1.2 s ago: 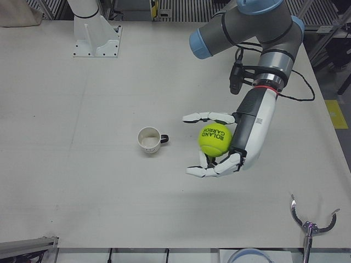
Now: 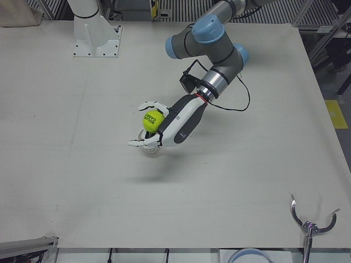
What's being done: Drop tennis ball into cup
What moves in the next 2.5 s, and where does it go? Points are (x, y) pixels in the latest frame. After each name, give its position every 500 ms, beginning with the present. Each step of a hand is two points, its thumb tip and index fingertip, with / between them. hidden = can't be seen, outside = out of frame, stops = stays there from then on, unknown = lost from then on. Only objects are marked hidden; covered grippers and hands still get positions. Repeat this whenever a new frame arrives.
yellow tennis ball: (154, 121) (148, 120) (149, 127) (156, 139) (153, 141) (150, 143)
robot hand: (138, 108)/(128, 143) (133, 104)/(127, 150) (130, 101)/(126, 155) (135, 100)/(136, 159) (148, 98)/(160, 170) (162, 96)/(184, 180)

